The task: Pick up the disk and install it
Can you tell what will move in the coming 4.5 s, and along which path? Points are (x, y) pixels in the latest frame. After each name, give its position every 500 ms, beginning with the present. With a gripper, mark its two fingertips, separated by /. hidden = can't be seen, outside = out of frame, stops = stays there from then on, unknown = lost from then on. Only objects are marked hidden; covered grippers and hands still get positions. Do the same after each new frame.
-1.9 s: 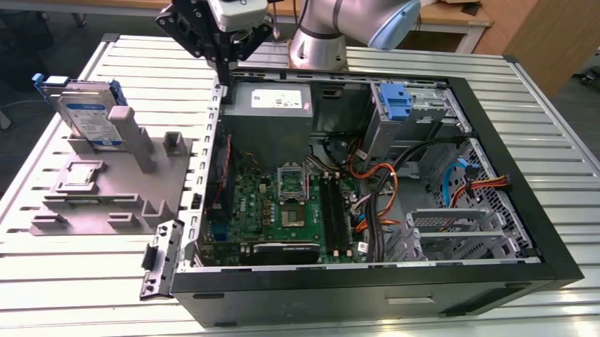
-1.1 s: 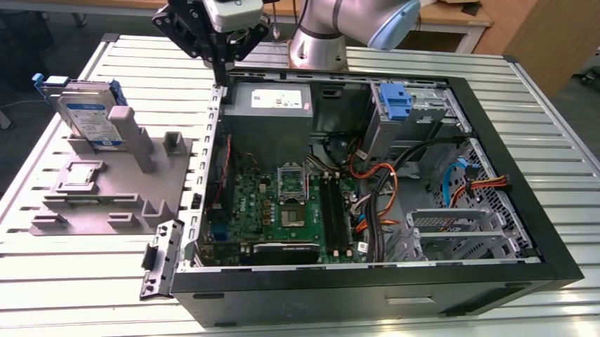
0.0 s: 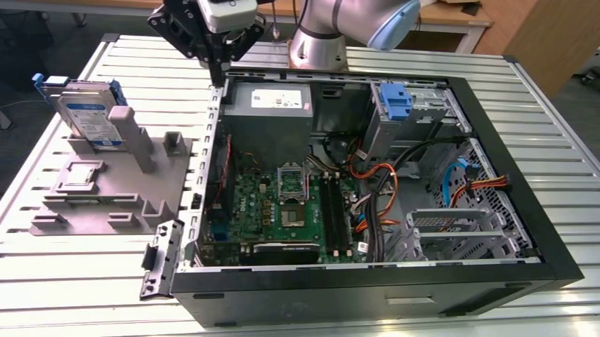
gripper: (224, 84)/(224, 84) (220, 84)/(219, 84) (219, 84)/(219, 84) (218, 84)/(218, 84) (218, 84)/(218, 84) (215, 85)/(215, 85) stops

